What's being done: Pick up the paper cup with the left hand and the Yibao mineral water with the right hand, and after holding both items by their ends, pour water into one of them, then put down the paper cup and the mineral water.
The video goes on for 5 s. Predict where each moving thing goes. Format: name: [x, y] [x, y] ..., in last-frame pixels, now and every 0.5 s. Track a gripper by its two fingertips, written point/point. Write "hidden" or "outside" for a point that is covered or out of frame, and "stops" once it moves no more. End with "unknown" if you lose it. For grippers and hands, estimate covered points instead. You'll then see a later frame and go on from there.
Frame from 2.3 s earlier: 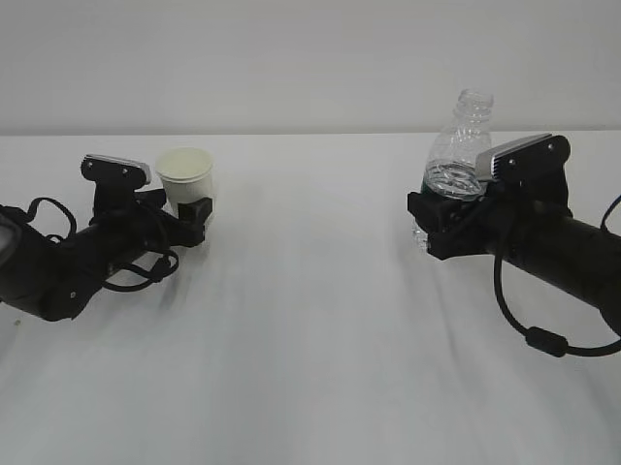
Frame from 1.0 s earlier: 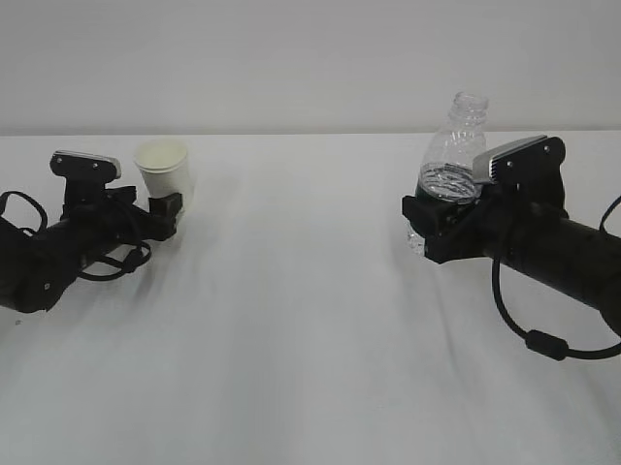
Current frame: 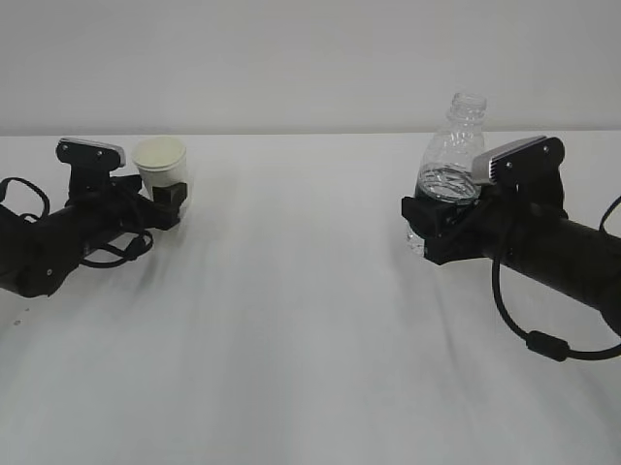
white paper cup: [164, 175] [164, 173] [165, 171] [163, 169] [164, 169] [164, 156] [160, 142] [160, 129] [171, 114] [206, 109] [252, 103]
clear plastic water bottle: [447, 181] [446, 182] [445, 182] [445, 182] [445, 182] [445, 182] [445, 182] [445, 182] [445, 182] [447, 176] [455, 153]
robot's left gripper: [153, 183]/[189, 189] [159, 178]/[194, 185] [164, 179]/[199, 186] [167, 176]/[198, 182] [169, 177]/[197, 183] [172, 166]/[199, 174] [173, 150]/[198, 156] [179, 141]/[201, 150] [188, 121]/[208, 133] [230, 118]/[248, 132] [291, 134]/[307, 152]
robot's right gripper: [404, 206]/[437, 191] [402, 208]/[435, 193] [402, 208]/[435, 193] [402, 208]/[435, 193] [402, 208]/[435, 193] [402, 208]/[435, 193] [402, 208]/[435, 193] [402, 208]/[435, 193] [402, 208]/[435, 193] [402, 208]/[434, 193] [407, 187]/[441, 170]

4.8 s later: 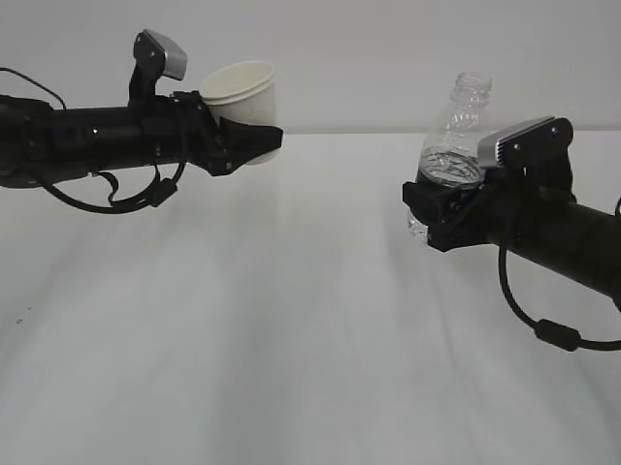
white paper cup: [244, 110] [266, 92] [266, 82] [259, 103] [273, 150] [291, 173] [315, 206] [308, 238] [312, 249] [315, 264] [316, 259]
clear plastic water bottle: [450, 165] [462, 136] [472, 112] [475, 103] [473, 109] [468, 114] [463, 123] [458, 132] [453, 143] [449, 149] [448, 150]
robot's left gripper: [269, 122]/[287, 138] [306, 116]/[322, 137] [289, 88]/[308, 110] [293, 117]/[312, 142] [296, 166]/[317, 189] [313, 186]/[334, 212] [338, 222]/[358, 251] [331, 244]/[351, 276] [337, 259]/[353, 296] [339, 267]/[351, 312] [340, 264]/[352, 310]
robot's right gripper: [406, 192]/[440, 176] [410, 170]/[445, 153] [420, 142]/[457, 123] [419, 137]/[456, 116] [417, 150]/[452, 127] [412, 158]/[447, 133] [409, 165]/[442, 140] [405, 176]/[437, 148] [402, 188]/[431, 157] [400, 196]/[428, 163] [400, 198]/[427, 163]

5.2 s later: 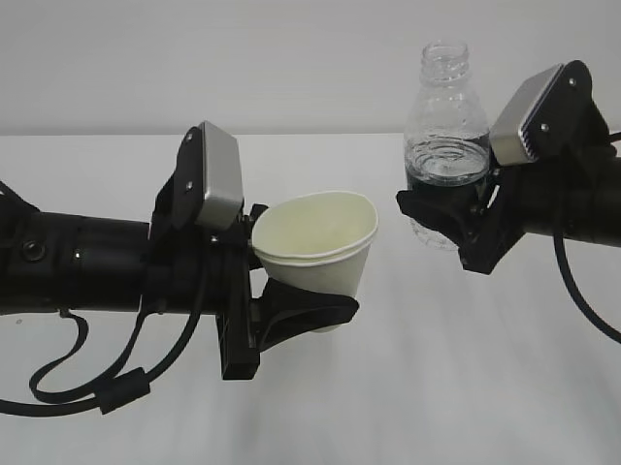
white paper cup: [316, 258] [332, 277] [342, 289] [348, 294] [350, 287] [354, 281] [362, 289] [370, 297] [370, 293] [370, 288] [370, 286]
clear plastic water bottle: [447, 150] [443, 150] [439, 148] [435, 137] [432, 117] [430, 108] [428, 109] [425, 109] [423, 114] stops
robot's left gripper: [341, 260]/[353, 305] [358, 286]/[371, 334] [369, 298]/[382, 349] [371, 297]/[383, 345] [373, 286]/[386, 332] [374, 284]/[388, 329] [395, 304]/[408, 354] [392, 303]/[406, 351] [390, 296]/[405, 343] [390, 291]/[406, 337] [389, 289]/[405, 334]
robot's right gripper: [400, 199]/[426, 162] [399, 197]/[423, 155] [393, 194]/[415, 147] [392, 189]/[413, 138] [391, 175]/[411, 122] [386, 145]/[406, 89] [386, 143]/[404, 84] [385, 148]/[401, 88] [386, 148]/[399, 88] [388, 149]/[398, 87] [388, 140]/[397, 78]

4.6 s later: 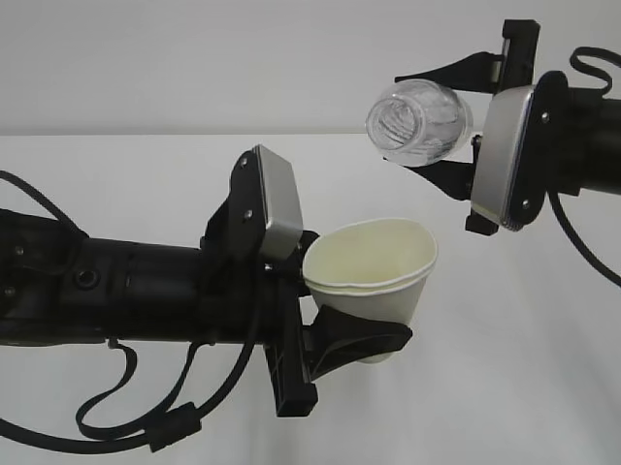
white paper cup: [370, 287] [370, 286] [371, 293] [368, 287] [364, 279] [362, 270] stops
clear plastic water bottle: [422, 121] [422, 118] [419, 131] [418, 135] [418, 137] [417, 141] [416, 145] [416, 148] stops
robot's left gripper: [390, 290]/[406, 335] [389, 289]/[405, 334] [391, 298]/[405, 345] [389, 288]/[405, 332] [382, 280]/[399, 323] [378, 273]/[397, 313] stops
robot's right gripper: [388, 147]/[398, 86] [388, 140]/[397, 78] [387, 155]/[392, 96] [389, 149]/[394, 91] [391, 148]/[394, 90] [391, 147]/[394, 90] [391, 150]/[392, 94] stops

